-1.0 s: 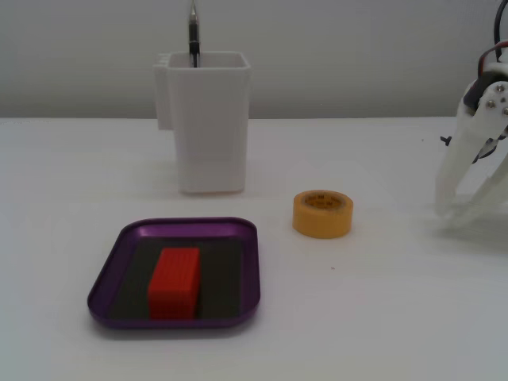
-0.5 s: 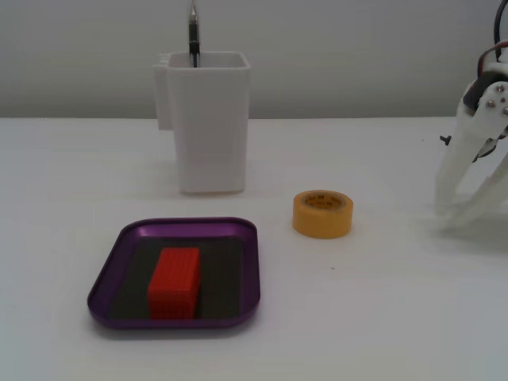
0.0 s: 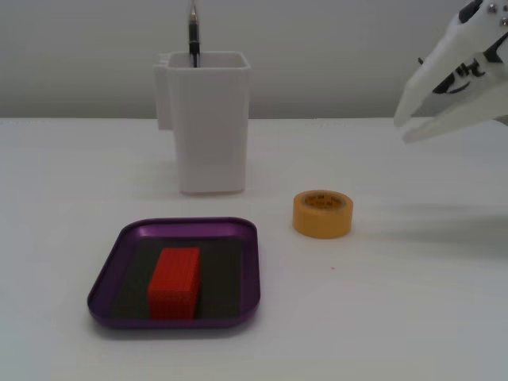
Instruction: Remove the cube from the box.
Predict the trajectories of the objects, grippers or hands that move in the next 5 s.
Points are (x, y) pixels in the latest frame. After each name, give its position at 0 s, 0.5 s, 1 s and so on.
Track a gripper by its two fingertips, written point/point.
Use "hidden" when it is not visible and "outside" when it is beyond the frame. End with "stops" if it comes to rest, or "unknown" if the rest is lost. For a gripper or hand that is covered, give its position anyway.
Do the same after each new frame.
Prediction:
red block: (175, 284) (175, 284) (175, 284) (175, 284) (175, 284) (175, 284) (175, 284) (176, 283) (183, 274) (226, 211) (299, 198)
white robot gripper: (398, 125)/(405, 141) (350, 62)/(393, 102) (232, 153)/(302, 188) (135, 229)/(226, 260) (124, 246)/(212, 276) (117, 264)/(206, 291) (138, 269)/(205, 287) (147, 273)/(206, 287) (158, 266)/(210, 278) (199, 205)/(254, 213) (271, 197)/(326, 198)

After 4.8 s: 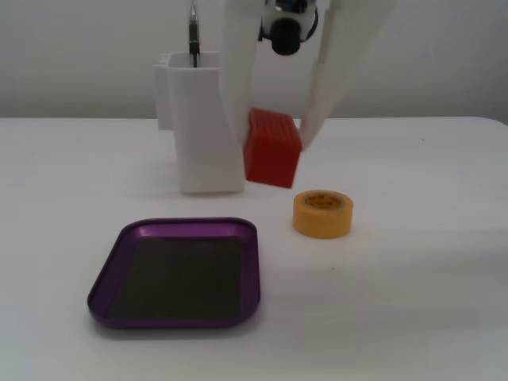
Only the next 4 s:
red block: (272, 148) (339, 272) (333, 284) (338, 285) (345, 283) stops
white robot gripper: (243, 146)/(302, 151) (312, 272)/(364, 268) (306, 284)/(356, 282) outside outside (402, 70)/(460, 107) (402, 145)/(465, 183) (415, 187)/(457, 219) (444, 223)/(459, 237)

